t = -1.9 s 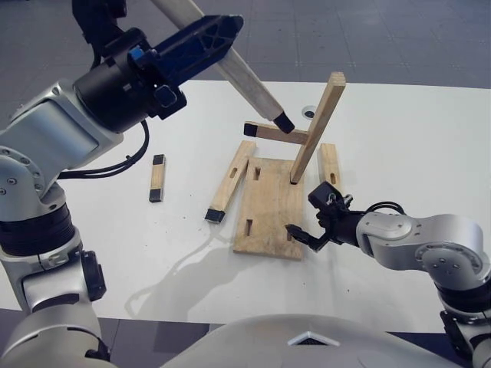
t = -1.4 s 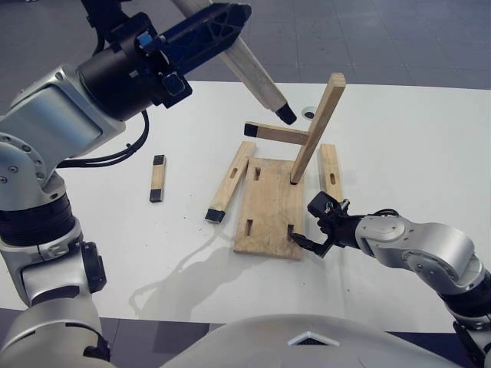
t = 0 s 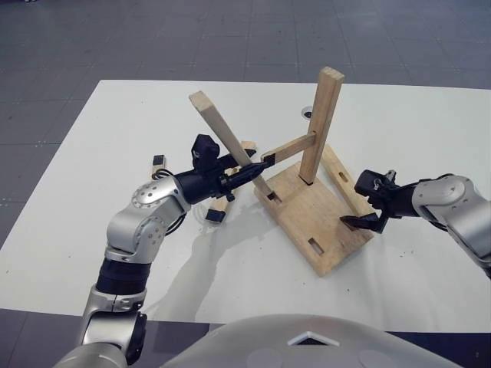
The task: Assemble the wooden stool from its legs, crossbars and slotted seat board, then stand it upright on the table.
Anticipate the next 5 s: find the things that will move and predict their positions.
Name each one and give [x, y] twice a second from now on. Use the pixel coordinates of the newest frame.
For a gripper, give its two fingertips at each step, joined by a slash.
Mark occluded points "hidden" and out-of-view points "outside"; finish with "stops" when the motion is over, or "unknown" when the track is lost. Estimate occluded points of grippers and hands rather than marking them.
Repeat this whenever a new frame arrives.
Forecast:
slotted wooden seat board: [313, 217] [311, 217] [310, 218] [306, 221] [302, 224] [300, 225] [298, 227] [297, 222] [297, 219] [286, 216] [289, 217]
wooden stool leg: [321, 127] [323, 127] [325, 128] [321, 131] [317, 134] [317, 135] [318, 137] [317, 133] [317, 131] [306, 131] [307, 129]
short wooden crossbar: [289, 149] [290, 148] [291, 146] [286, 150] [281, 153] [280, 154] [280, 154] [280, 151] [280, 149] [269, 150] [271, 149]
wooden stool leg: [232, 145] [231, 147] [230, 149] [230, 152] [230, 155] [232, 155] [239, 153] [238, 150] [239, 148] [228, 147] [230, 147]
left gripper: [268, 164]/[256, 151] [265, 164]/[255, 151] [263, 163]/[253, 152] [262, 169]/[253, 156] [262, 175]/[252, 161] [265, 176]/[253, 162] [268, 177]/[256, 161] [267, 173]/[256, 158] [268, 171]/[257, 156] [257, 172]/[247, 156] [260, 171]/[250, 155]
right gripper: [340, 219]/[356, 189] [337, 217]/[353, 187] [334, 215]/[350, 185] [332, 215]/[348, 186] [331, 216]/[347, 187] [326, 209]/[340, 176] [307, 178]/[333, 149] [308, 71]/[326, 61] [376, 42]/[387, 40] [308, 152]/[325, 143] [270, 131]/[288, 119]

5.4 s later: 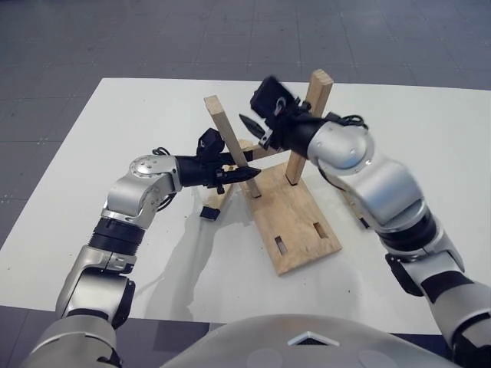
slotted wooden seat board: [291, 218] [297, 243] [300, 243] [301, 241] [301, 239] [300, 236] [295, 227] [295, 227] [295, 227] [295, 227] [297, 219]
wooden stool leg: [308, 128] [325, 154] [330, 155] [332, 154] [334, 153] [335, 150] [335, 144] [336, 144] [337, 145] [337, 145] [333, 136]
short wooden crossbar: [272, 149] [282, 169] [286, 170] [289, 169] [292, 167] [295, 163] [295, 155] [295, 155] [296, 156] [296, 157] [294, 149]
wooden stool leg: [232, 146] [244, 164] [248, 166] [250, 163] [252, 161] [254, 156] [255, 145] [255, 145] [255, 146] [255, 146] [255, 141]
left gripper: [262, 171]/[252, 155] [270, 191]/[261, 173] [275, 192]/[265, 176] [274, 201]/[264, 182] [274, 209]/[264, 189] [267, 201]/[257, 179] [240, 146]/[229, 117] outside outside [304, 33]/[270, 43] outside
right gripper: [239, 115]/[259, 100] [271, 136]/[281, 112] [297, 156]/[305, 132] [300, 194]/[304, 164] [302, 233]/[302, 196] [303, 260]/[300, 219] [296, 249]/[298, 210] [296, 248]/[298, 210] [295, 247]/[297, 208] [294, 246]/[297, 207] [290, 230]/[296, 194]

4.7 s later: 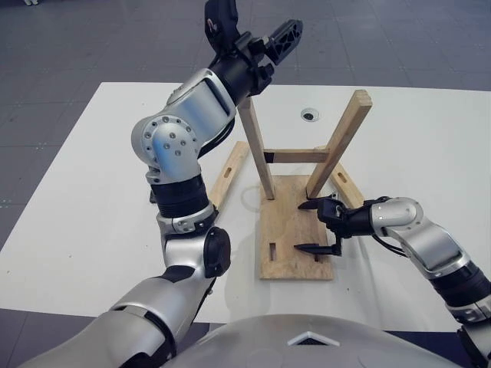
slotted wooden seat board: [295, 227] [298, 214] [302, 202] stops
wooden stool leg: [337, 145] [331, 130] [331, 115] stops
short wooden crossbar: [295, 156] [292, 143] [294, 131] stops
wooden stool leg: [255, 146] [255, 138] [256, 128] stops
left gripper: [301, 21]/[269, 37] outside outside outside [164, 195]/[147, 193] [165, 192]/[150, 191] [174, 171]/[162, 171] [222, 85]/[202, 85] [270, 0]/[242, 0] [281, 0]/[249, 0] [292, 0]/[257, 0]
right gripper: [294, 247]/[298, 208] [287, 219]/[295, 186] [285, 213]/[292, 183] [277, 182]/[295, 149] [269, 150]/[297, 113] [275, 92]/[315, 59] [286, 33]/[336, 5] outside outside outside outside

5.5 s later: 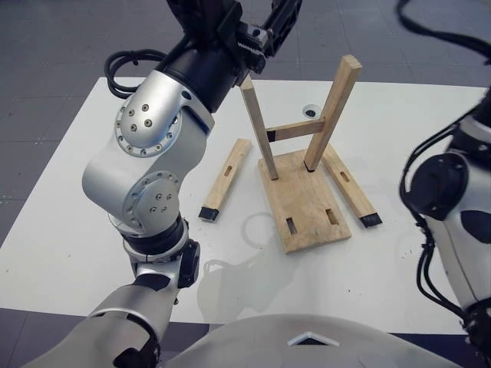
wooden stool leg: [348, 185] [348, 185] [348, 185] [350, 185] [360, 181] [368, 182] [373, 184] stops
short wooden crossbar: hidden [391, 127] [359, 149] [356, 158] [372, 153] [384, 155] [391, 157] stops
left gripper: [303, 0]/[265, 0] [240, 0]/[154, 0] [246, 0]/[160, 0] [252, 0]/[164, 0] [254, 0]/[169, 0] stops
right gripper: outside [380, 115]/[391, 113] [348, 137]/[358, 135] [346, 146]/[356, 143] [363, 140]/[373, 139] [377, 141]/[388, 141] [380, 146]/[400, 148] [376, 145]/[410, 149] [384, 129]/[419, 131] [392, 113]/[428, 114] [394, 100]/[431, 100]

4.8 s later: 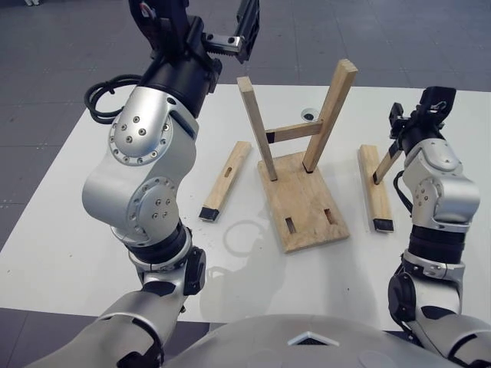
wooden stool leg: [376, 187] [377, 185] [377, 185] hidden hidden hidden hidden [290, 38] [272, 52] [253, 66] [244, 66]
short wooden crossbar: [390, 161] [392, 159] [392, 159] hidden hidden hidden hidden hidden hidden [344, 19] [331, 12]
left gripper: [254, 0]/[170, 0] [247, 0]/[162, 0] [243, 0]/[157, 0] [246, 1]/[174, 1] [250, 4]/[202, 2] [255, 6]/[230, 4] [278, 8]/[249, 13] [294, 21]/[269, 35] [298, 49]/[273, 58] [301, 78]/[278, 82] [294, 75]/[272, 76]
right gripper: [397, 103]/[433, 103] [397, 129]/[444, 130] [374, 189]/[423, 188] [371, 167]/[409, 165] [392, 83]/[419, 82] [414, 0]/[430, 0] [339, 28]/[356, 20] [291, 74]/[309, 53] [284, 104]/[298, 82] [278, 135]/[288, 111] [282, 142]/[288, 118]

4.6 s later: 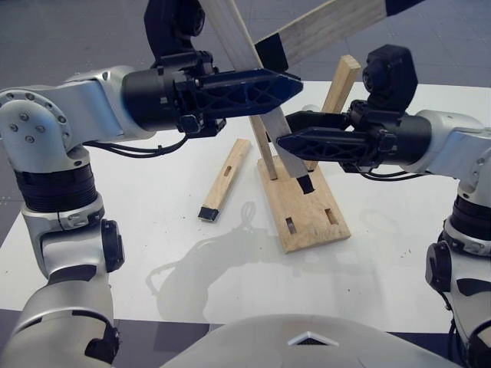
slotted wooden seat board: [302, 201] [302, 201] [302, 201] [302, 201] [302, 201] [302, 201] [302, 201] [296, 199] stops
wooden stool leg: [249, 69] [242, 65] [233, 58] [250, 118] [270, 181] [273, 180] [267, 188] [259, 191] [253, 198] [249, 209] [249, 209]
short wooden crossbar: [344, 19] [328, 10] [310, 4] [311, 92] [321, 177] [330, 175] [319, 180] [311, 187] [306, 197] [304, 209] [305, 210]
left gripper: [302, 84]/[279, 87] [292, 72]/[270, 73] [282, 66]/[265, 59] [290, 136]/[277, 118] [302, 205]/[288, 181] [310, 204]/[295, 180] [303, 208]/[288, 186] [293, 211]/[281, 188] [286, 218]/[279, 195] [282, 226]/[280, 203] [282, 227]/[281, 204]
right gripper: [276, 141]/[285, 117] [284, 143]/[289, 118] [297, 153]/[299, 127] [324, 191]/[332, 164] [344, 220]/[358, 193] [341, 217]/[355, 190] [340, 217]/[354, 189] [337, 216]/[353, 190] [334, 216]/[350, 190] [331, 216]/[348, 189] [322, 215]/[339, 188]

